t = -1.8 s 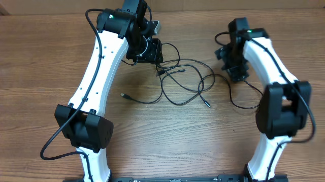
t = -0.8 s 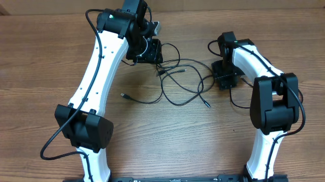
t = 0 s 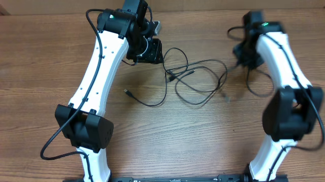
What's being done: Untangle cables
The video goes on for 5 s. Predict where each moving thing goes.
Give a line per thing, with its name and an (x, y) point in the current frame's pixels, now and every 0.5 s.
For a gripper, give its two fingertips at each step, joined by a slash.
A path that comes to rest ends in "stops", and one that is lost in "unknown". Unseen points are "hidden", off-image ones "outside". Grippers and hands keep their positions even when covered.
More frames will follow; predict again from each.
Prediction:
black cable with silver plug: (247, 81) (245, 69) (245, 68) (249, 66) (254, 63) (254, 63) (254, 63) (254, 62) (249, 53) (244, 44) (266, 53)
robot's right gripper: (247, 62)/(247, 62) (250, 29)/(252, 29) (235, 44)/(250, 50) (222, 50)/(237, 54) (208, 51)/(230, 56) (207, 39)/(228, 45) (207, 50)/(223, 57) (208, 49)/(220, 55) (213, 54)/(213, 54) (217, 22)/(217, 22) (284, 41)/(284, 41)

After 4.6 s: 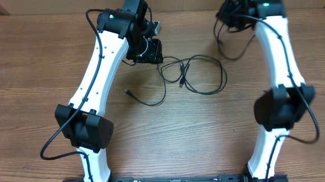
black cable with silver plug: (244, 43) (270, 55) (290, 67) (297, 74) stops
black cable with large USB plug: (174, 80) (174, 80) (174, 80) (174, 80) (174, 80) (174, 80) (176, 74) (179, 69) (181, 63) (173, 56) (165, 49)
black cable with black plugs: (196, 74) (196, 74) (196, 74) (196, 74) (196, 74) (196, 74) (194, 74) (192, 74) (190, 74) (181, 74) (171, 74)
robot's left gripper: (153, 60)/(162, 61) (153, 61)/(162, 61) (153, 60)/(162, 61) (148, 61)/(157, 61) (129, 64)/(147, 64) (144, 65)/(162, 66) (163, 81)/(178, 85) (164, 92)/(164, 92) (158, 45)/(159, 45) (148, 18)/(148, 18) (147, 1)/(148, 1)
robot's right gripper: (222, 18)/(222, 18) (298, 48)/(298, 48) outside (293, 48)/(313, 64) (241, 56)/(264, 64) (245, 68)/(273, 77) (247, 74)/(276, 83) (247, 73)/(276, 82) (246, 65)/(274, 72) (215, 70)/(239, 71) (186, 73)/(207, 68)

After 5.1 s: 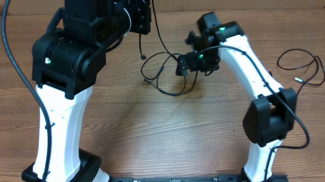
black cable with large USB plug: (164, 48) (160, 41) (175, 26) (190, 28) (204, 37) (205, 43) (201, 43) (185, 83) (181, 90) (180, 95) (180, 96)
black cable with black plugs: (170, 74) (169, 77) (174, 65) (177, 60) stops
robot's left gripper: outside outside (124, 6)/(125, 6) (148, 15)/(149, 15) (200, 22)/(201, 22) (206, 27)/(206, 27) (208, 25)/(208, 25) (208, 25)/(208, 24) (181, 57)/(190, 54) (157, 57)/(173, 54) (107, 50)/(122, 41)
robot's right gripper: (181, 76)/(202, 71) (182, 76)/(188, 74) (221, 63)/(221, 63) (237, 47)/(237, 47) (218, 52)/(218, 52) (206, 47)/(206, 47) (200, 49)/(200, 48) (195, 48)/(201, 48) (217, 57)/(231, 57) (214, 62)/(235, 62) (185, 87)/(207, 76)

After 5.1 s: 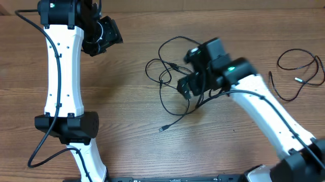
black cable with large USB plug: (180, 96) (180, 96) (181, 92) (182, 90) (183, 90) (192, 83) (270, 57) (295, 71) (299, 87) stops
robot's left gripper: (107, 50)/(122, 41) (109, 50)/(124, 41) (116, 50)/(131, 43) (117, 51)/(132, 43) (117, 51)/(132, 43) (119, 50)/(133, 43) (119, 49)/(133, 42) (117, 49)/(132, 42) (103, 50)/(131, 43) (87, 86)/(117, 80) (64, 107)/(94, 92)
robot's right gripper: (182, 92)/(203, 79) (183, 90)/(202, 78) (194, 76)/(215, 71) (195, 83)/(210, 81) (204, 89)/(204, 89) (210, 78)/(210, 78) (287, 42)/(287, 42) outside (239, 42)/(263, 47) (200, 53)/(225, 50) (161, 69)/(182, 56)

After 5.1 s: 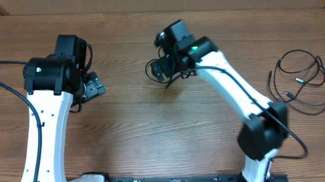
black cable with black plugs: (176, 61) (176, 61) (196, 60) (216, 60) (242, 70) (262, 77) (258, 78) (258, 78) (258, 78) (274, 76) (273, 82)
robot's left gripper: (65, 107)/(94, 92) (65, 106)/(94, 90) (66, 106)/(95, 90) (67, 103)/(96, 88) (70, 101)/(98, 86) (70, 101)/(98, 85) (79, 82)/(106, 68) (80, 84)/(108, 71) (81, 85)/(109, 72) stops
robot's right gripper: (158, 76)/(178, 62) (150, 85)/(166, 70) (173, 82)/(173, 82) (257, 46)/(257, 46) outside (312, 47)/outside (263, 51)/(289, 60) (233, 75)/(251, 76) (249, 82)/(249, 82) outside outside

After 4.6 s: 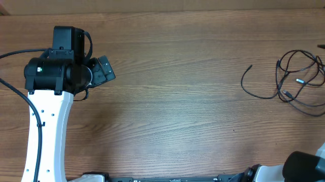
black cable with black plugs: (278, 76) (272, 84) (268, 84) (265, 84) stops
robot's left gripper: (81, 85)/(109, 72) (81, 86)/(109, 73) (82, 73)/(110, 63) (95, 91)/(125, 90) (89, 97)/(119, 94) (76, 120)/(108, 116) (75, 132)/(107, 127) stops
robot's right gripper: outside outside (275, 54)/(300, 66) (235, 69)/(262, 72) (232, 80)/(261, 82) (242, 97)/(273, 98) (241, 98)/(272, 99) (241, 99)/(273, 99) (251, 91)/(286, 90) (249, 97)/(283, 94) (231, 103)/(258, 101)

